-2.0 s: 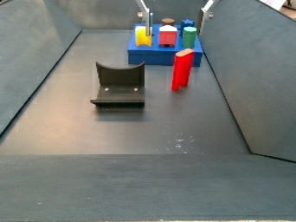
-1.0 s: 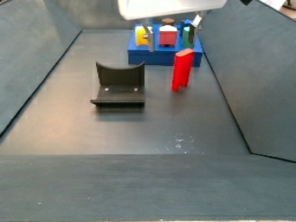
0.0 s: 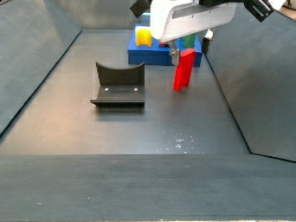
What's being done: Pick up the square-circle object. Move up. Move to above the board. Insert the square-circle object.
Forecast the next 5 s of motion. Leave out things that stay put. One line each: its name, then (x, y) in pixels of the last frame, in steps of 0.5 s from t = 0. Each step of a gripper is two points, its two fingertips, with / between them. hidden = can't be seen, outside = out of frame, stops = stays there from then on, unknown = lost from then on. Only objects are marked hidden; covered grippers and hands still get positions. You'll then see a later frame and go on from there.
gripper: (177, 63)/(202, 53) (178, 69)/(202, 58) (177, 76)/(199, 65) (179, 76)/(199, 64) (178, 76)/(198, 63) (177, 74)/(197, 62) (177, 74)/(197, 62) (176, 73)/(197, 61) (182, 70)/(191, 64) (184, 70)/(192, 65) (184, 71)/(193, 65)

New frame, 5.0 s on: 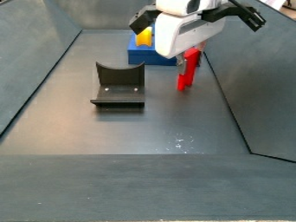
red square-circle peg: (189, 68) (191, 52) (185, 35) (181, 18) (176, 0) hidden hidden hidden hidden hidden (165, 0)
gripper: (184, 71)/(193, 65) (186, 55)/(195, 49) (180, 36)/(191, 31) (173, 8)/(186, 3) outside outside outside outside outside outside outside

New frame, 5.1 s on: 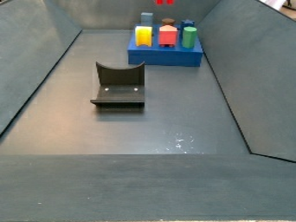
red square-circle peg: (165, 0) (167, 3) (169, 6) (172, 8) (177, 8) (182, 9) (184, 10) (184, 12) stops
gripper: outside outside (163, 1)/(174, 1) (165, 4)/(176, 4) (176, 2)/(186, 2) (177, 5)/(188, 5) (178, 8)/(189, 8) (179, 10)/(189, 10) stops

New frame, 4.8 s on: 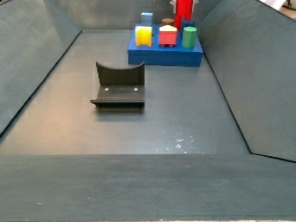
red square-circle peg: (184, 13) (185, 13) (184, 13) (183, 13) (184, 13) (185, 13) (185, 13) (186, 14) (186, 15) (185, 19) (183, 23)
gripper: (178, 12)/(188, 12) (179, 12)/(189, 12) (179, 12)/(190, 11) (176, 12)/(187, 12) (178, 12)/(189, 12) (178, 12)/(189, 12) (178, 12)/(189, 12) (180, 12)/(191, 12) (180, 15)/(190, 14) (180, 18)/(190, 18) (177, 23)/(187, 22)

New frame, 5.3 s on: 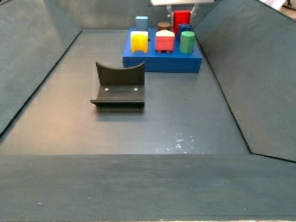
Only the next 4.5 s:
red square-circle peg: (181, 25) (181, 27) (180, 27) (179, 28) (180, 28) (182, 30) (184, 31) stops
gripper: (176, 25)/(186, 24) (175, 26)/(186, 26) (173, 26)/(183, 25) (173, 27)/(184, 26) (174, 28)/(184, 28) (177, 30)/(187, 30) stops

